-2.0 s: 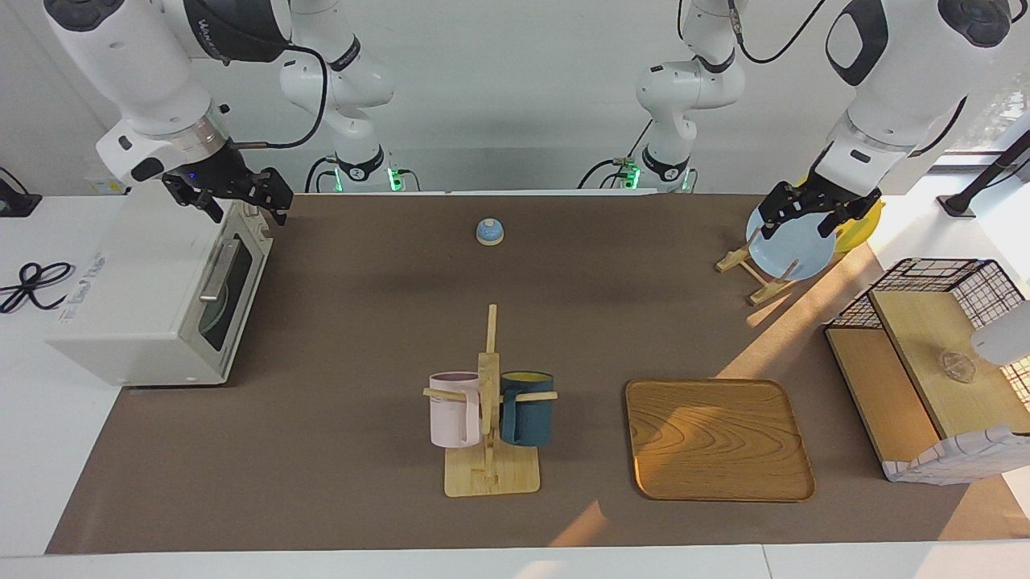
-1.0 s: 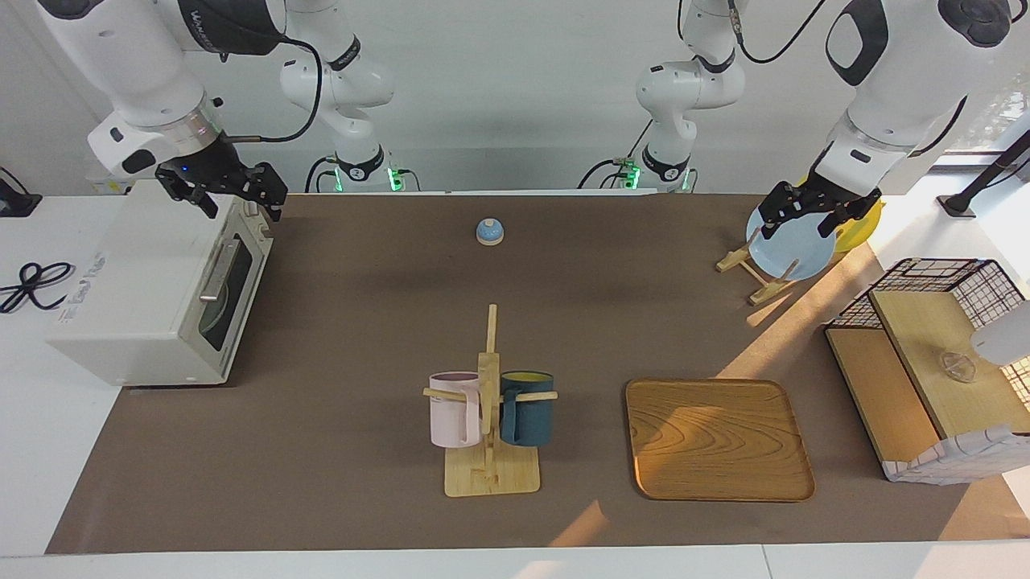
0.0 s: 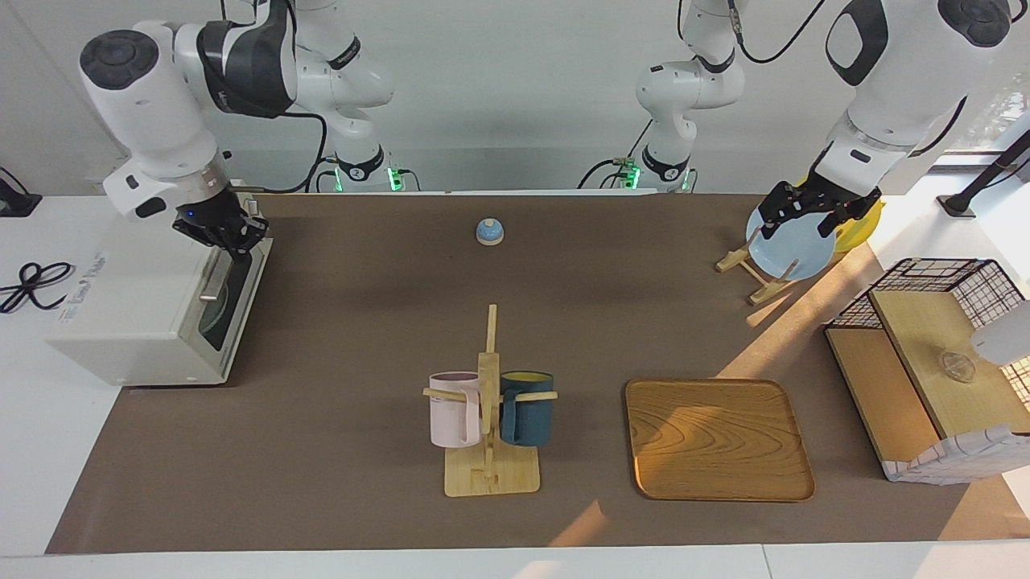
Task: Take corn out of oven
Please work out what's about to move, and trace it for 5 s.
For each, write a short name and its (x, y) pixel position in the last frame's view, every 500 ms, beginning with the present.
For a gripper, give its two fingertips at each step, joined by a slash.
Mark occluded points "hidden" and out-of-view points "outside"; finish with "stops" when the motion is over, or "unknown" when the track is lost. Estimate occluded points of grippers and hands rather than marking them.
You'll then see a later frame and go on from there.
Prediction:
toaster oven door: (230, 293) (230, 293) (230, 293) (241, 294) (256, 300) (270, 309) (282, 317) stops
light green plate: hidden hidden hidden (201, 302) (208, 304) (219, 306) (227, 307) (230, 309) (231, 309) (270, 303) (371, 289)
yellow corn cob: hidden hidden hidden (196, 302) (204, 303) (217, 303) (227, 304) (229, 306) (230, 306) (267, 300) (366, 287)
robot's right gripper: (240, 258)/(241, 258) (210, 271)/(210, 271) (216, 279)/(217, 279) (242, 284)/(242, 284) (306, 313)/(306, 313) (323, 327)/(323, 328) (330, 332)/(339, 334) (259, 302)/(294, 310) (261, 309)/(285, 313) (304, 304)/(305, 304) (422, 287)/(424, 287)

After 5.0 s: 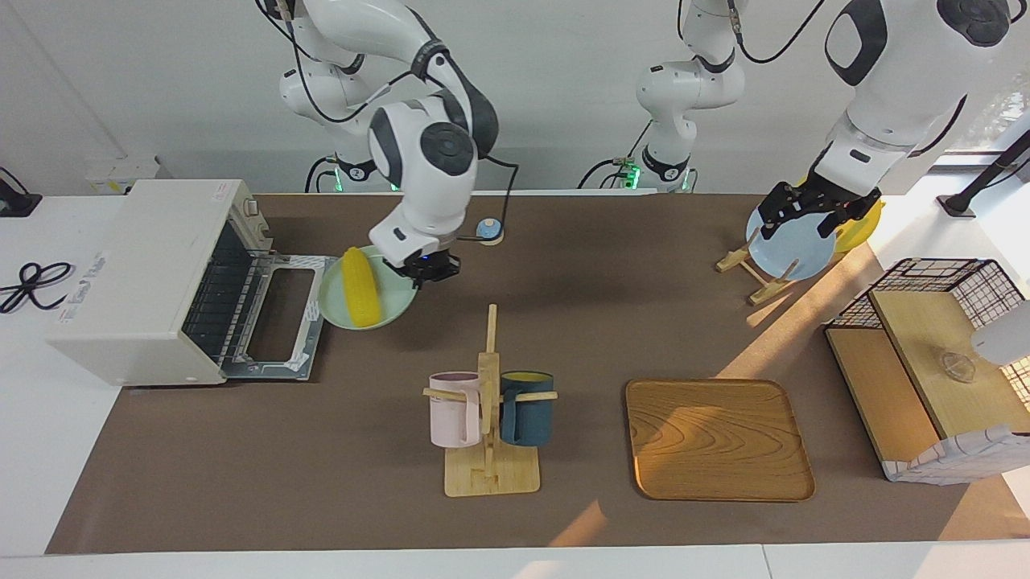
toaster oven door: (282, 317) (282, 317) (282, 317) (282, 317) (282, 317) (282, 317) (274, 311) (243, 294) (235, 293) stops
light green plate: (365, 288) (479, 304) (512, 308) stops
yellow corn cob: (360, 286) (474, 302) (508, 306) (509, 308) (510, 309) (510, 309) (511, 309) (520, 310) (577, 324) (672, 353) (726, 415)
robot's left gripper: (770, 235)/(823, 232) (768, 239)/(821, 237) (739, 242)/(793, 243) (673, 261)/(724, 263) (545, 294)/(592, 295) (497, 314)/(539, 318) (490, 316)/(532, 320) (500, 319)/(525, 322) (576, 330)/(605, 329) (661, 366)/(690, 364) (714, 429)/(744, 431)
robot's right gripper: (416, 286)/(417, 286) (532, 309)/(533, 310) (538, 313)/(557, 319) (398, 319)/(399, 319) (355, 328)/(356, 328) (333, 326)/(333, 326) (322, 320)/(322, 320) (258, 282)/(259, 282) (240, 263)/(241, 263) (262, 268)/(264, 269) (253, 251)/(269, 254)

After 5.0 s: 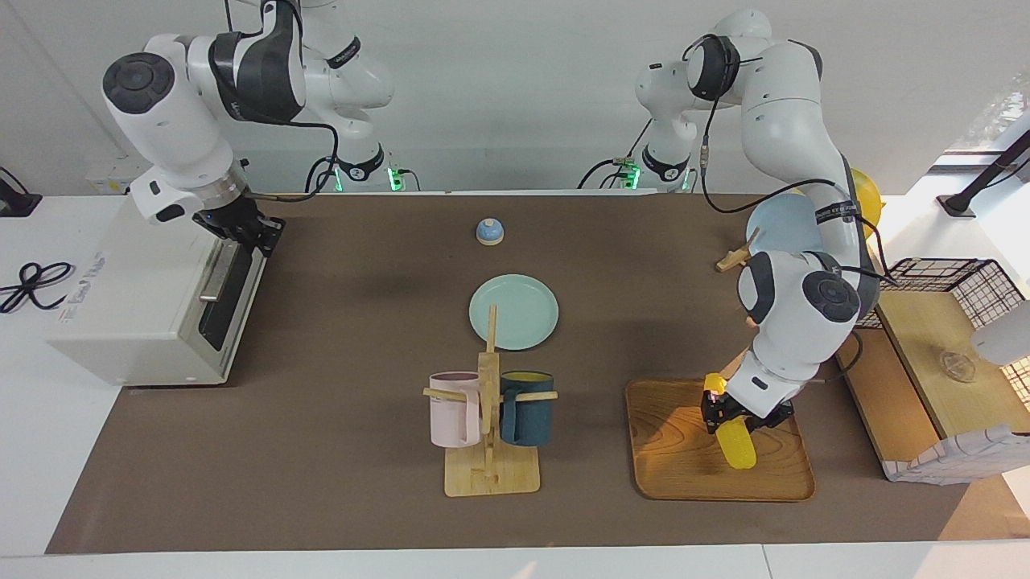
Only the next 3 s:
robot's left gripper: (716, 431)/(746, 433) (718, 436)/(748, 438) (726, 424)/(776, 426) (761, 340)/(813, 334) (780, 232)/(833, 224) (766, 217)/(818, 209) (762, 213)/(815, 206)
robot's right gripper: (251, 249)/(268, 252) (240, 236)/(291, 243) (247, 237)/(300, 242) (240, 238)/(294, 242) (237, 238)/(291, 242) (233, 238)/(288, 242) (228, 238)/(284, 243)

